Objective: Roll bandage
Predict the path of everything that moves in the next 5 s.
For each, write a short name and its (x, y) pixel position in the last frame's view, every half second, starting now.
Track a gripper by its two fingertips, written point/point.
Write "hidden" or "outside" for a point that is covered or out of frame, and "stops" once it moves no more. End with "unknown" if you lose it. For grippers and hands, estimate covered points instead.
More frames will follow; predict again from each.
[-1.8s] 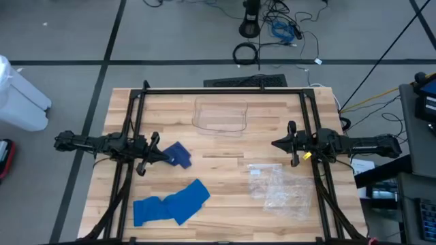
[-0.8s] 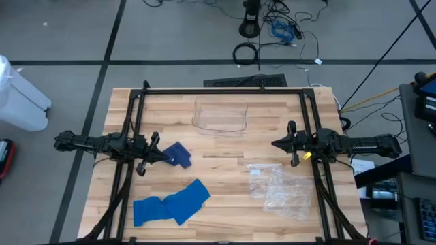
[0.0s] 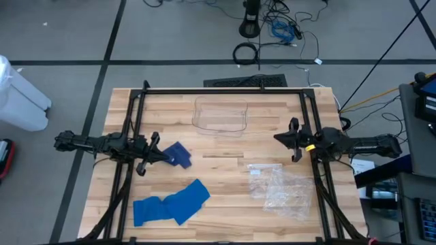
robot's left gripper: (170, 159)/(170, 159) (171, 156)/(171, 156) (172, 151)/(171, 151) (169, 147)/(169, 148) (167, 145)/(167, 145) stops
robot's right gripper: (273, 135)/(273, 135) (267, 133)/(267, 133) (235, 134)/(236, 130) (204, 150)/(204, 144) (176, 159)/(176, 152) (172, 158)/(172, 152) (171, 159)/(170, 154) (170, 160)/(169, 155) (170, 157)/(169, 155) (173, 153)/(173, 153) (181, 151)/(181, 151)

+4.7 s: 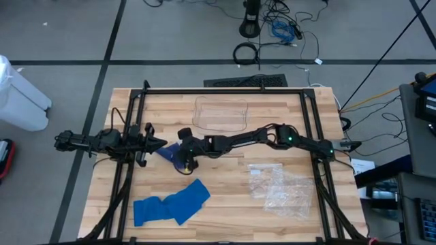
dark blue bandage: (173, 154) (170, 156) (172, 156) (172, 156) (172, 156) (174, 157) (179, 160) (184, 164) (191, 169) stops
robot's left gripper: (168, 143)/(168, 143) (165, 140)/(165, 140) (166, 150)/(166, 150) (166, 150)/(166, 150) (154, 153)/(154, 153) (149, 147)/(149, 147) (156, 151)/(156, 151) (169, 155)/(169, 155) (174, 158)/(174, 158) (177, 162)/(177, 162) (176, 164)/(176, 164)
robot's right gripper: (176, 150)/(176, 150) (183, 154)/(183, 154) (182, 153)/(182, 153) (184, 154)/(184, 154) (184, 159)/(184, 159) (185, 160)/(185, 160) (187, 160)/(187, 160) (198, 163)/(197, 160) (194, 173)/(193, 166) (190, 178)/(189, 171) (194, 173)/(193, 167)

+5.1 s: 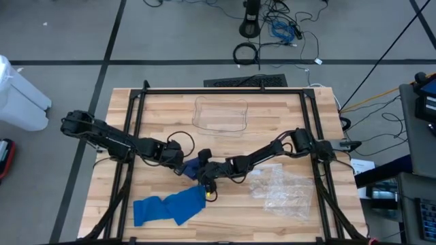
dark blue bandage: (192, 169) (192, 167) (193, 163) (193, 162) (193, 162) (193, 162) (193, 164) (193, 164) (198, 163) (210, 164) (222, 165)
robot's left gripper: (176, 163)/(176, 163) (176, 162)/(176, 162) (176, 162)/(176, 162) (176, 162)/(176, 162) (176, 162)/(176, 162) (177, 162)/(177, 162) (180, 163)/(180, 163) (183, 163)/(183, 163) (185, 152)/(185, 152) (197, 141)/(197, 141) (208, 159)/(207, 165)
robot's right gripper: (194, 173)/(193, 166) (194, 169)/(193, 162) (197, 168)/(195, 161) (199, 169)/(198, 162) (198, 167)/(197, 160) (197, 167)/(196, 160) (193, 166)/(193, 161) (190, 165)/(190, 165) (200, 157)/(200, 157) (221, 148)/(221, 148) (231, 159)/(231, 159)

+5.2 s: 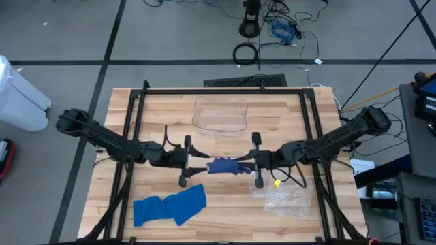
dark blue bandage: (227, 166) (225, 161) (224, 155) (223, 152) (225, 151) (229, 151) (232, 151) (233, 160) (232, 167) (231, 164) (230, 171)
robot's left gripper: (210, 158)/(209, 170) (220, 155)/(220, 170) (219, 167)/(219, 168) (214, 177)/(214, 177) (212, 176)/(212, 177) (214, 166)/(214, 170) (216, 173)/(215, 177) (218, 166)/(218, 171) (218, 167)/(218, 172) (218, 166)/(218, 171) (218, 163)/(218, 168)
robot's right gripper: (231, 162)/(231, 162) (231, 162)/(231, 162) (233, 148)/(233, 148) (238, 137)/(238, 137) (241, 141)/(241, 141) (248, 145)/(248, 144) (249, 144)/(249, 144) (244, 164)/(244, 164) (243, 157)/(243, 157) (242, 158)/(242, 158) (239, 163)/(239, 163)

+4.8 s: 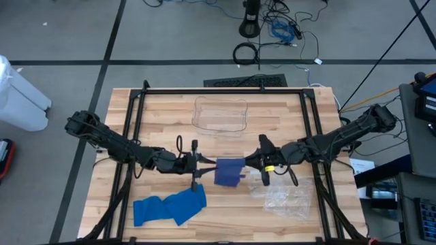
dark blue bandage: (230, 171) (230, 171) (231, 171) (231, 169) (230, 166) (230, 163) (227, 164) (224, 168) (224, 180) (225, 183) (225, 178)
robot's left gripper: (218, 164)/(218, 169) (217, 164)/(218, 169) (211, 162)/(212, 167) (212, 159)/(213, 166) (212, 160)/(213, 167) (212, 155)/(213, 162) (218, 167)/(217, 173) (216, 189)/(216, 189) (218, 196)/(218, 197) (222, 182)/(222, 183) (220, 168)/(220, 169)
robot's right gripper: (240, 162)/(240, 162) (239, 163)/(239, 163) (240, 158)/(240, 158) (240, 163)/(240, 163) (239, 154)/(239, 154) (239, 160)/(239, 160) (239, 154)/(239, 154) (239, 150)/(239, 150) (234, 157)/(234, 157) (232, 181)/(232, 181) (232, 181)/(232, 181)

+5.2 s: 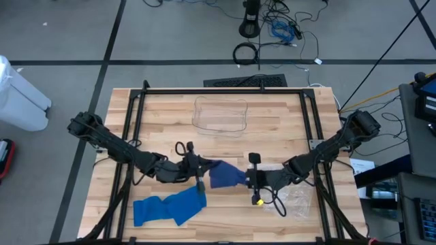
dark blue bandage: (225, 175) (225, 175) (227, 180) (228, 186) (230, 189) (234, 192) (243, 200) (246, 203) (229, 175) (226, 169) (226, 169)
robot's left gripper: (218, 162)/(219, 162) (218, 160)/(218, 161) (221, 166)/(222, 179) (219, 155)/(222, 169) (217, 156)/(220, 171) (215, 164)/(215, 179) (218, 170)/(217, 184) (224, 184)/(221, 200) (231, 169)/(231, 184) (232, 166)/(233, 181) (232, 165)/(233, 175)
robot's right gripper: (233, 180)/(233, 180) (234, 184)/(234, 184) (234, 188)/(234, 188) (235, 190)/(235, 190) (235, 189)/(235, 189) (242, 187)/(242, 187) (250, 202)/(250, 202) (249, 202)/(249, 202) (234, 175)/(234, 175) (229, 170)/(229, 170) (228, 170)/(228, 170)

